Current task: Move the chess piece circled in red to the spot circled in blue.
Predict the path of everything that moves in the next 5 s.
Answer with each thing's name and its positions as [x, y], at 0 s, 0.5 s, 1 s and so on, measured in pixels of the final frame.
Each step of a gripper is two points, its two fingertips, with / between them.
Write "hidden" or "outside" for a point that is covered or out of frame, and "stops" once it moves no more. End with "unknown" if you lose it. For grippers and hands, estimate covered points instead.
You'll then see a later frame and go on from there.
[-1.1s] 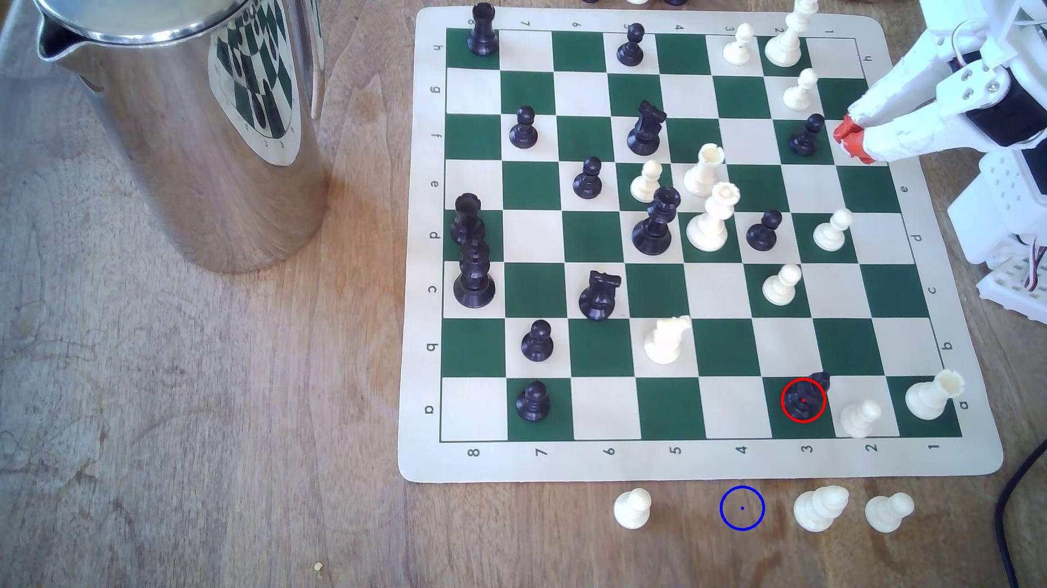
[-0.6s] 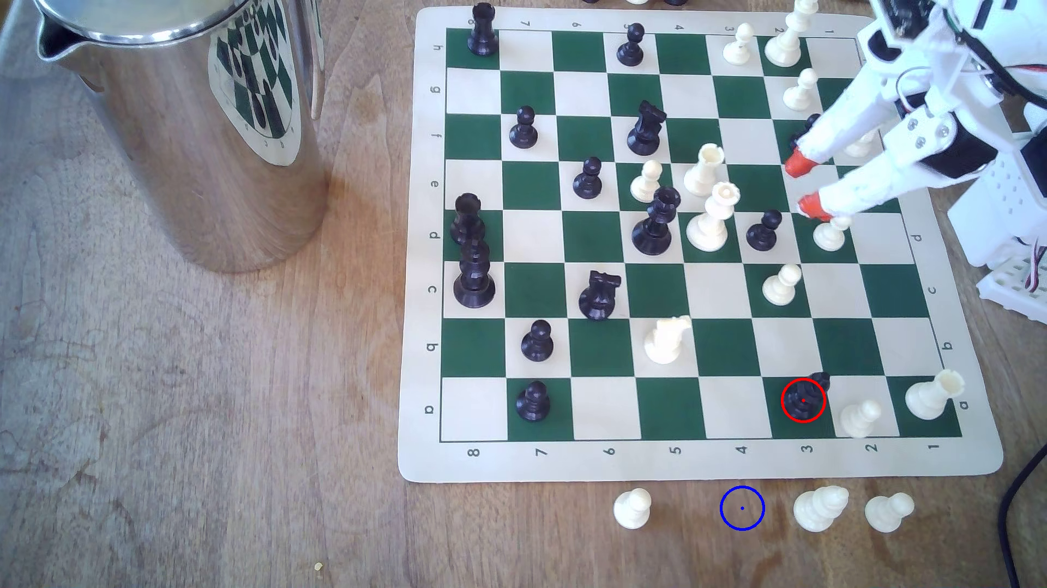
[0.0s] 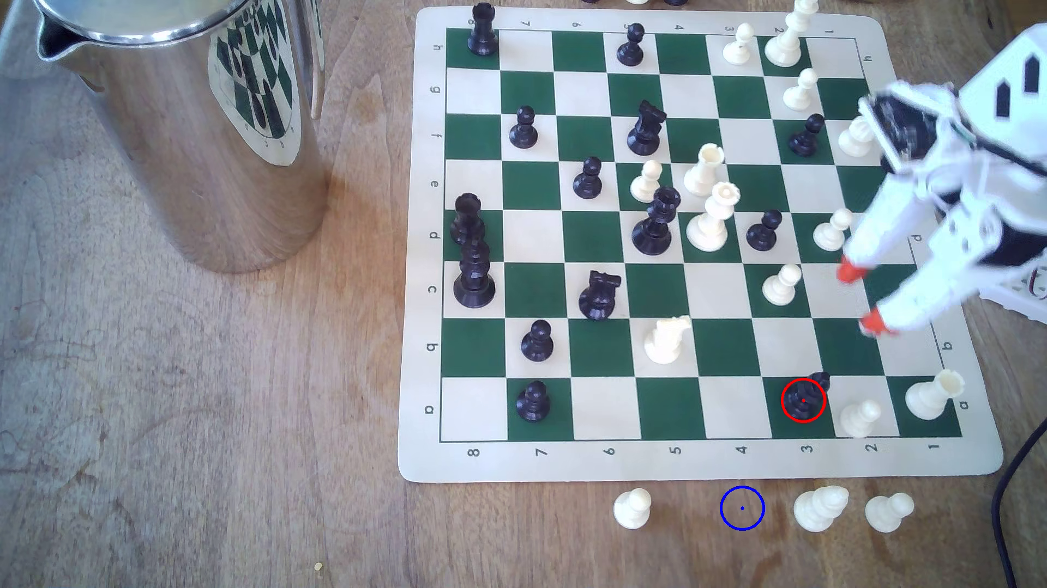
gripper: [839, 295]/[855, 320] [818, 355]/[831, 379] [825, 388]/[844, 421] [803, 377]/[820, 409] [803, 387]/[819, 415] [804, 389]/[810, 400] [802, 366]/[808, 377] [784, 382]/[791, 394] [771, 500]/[780, 512] [757, 508]/[765, 519] [748, 501]/[756, 513]

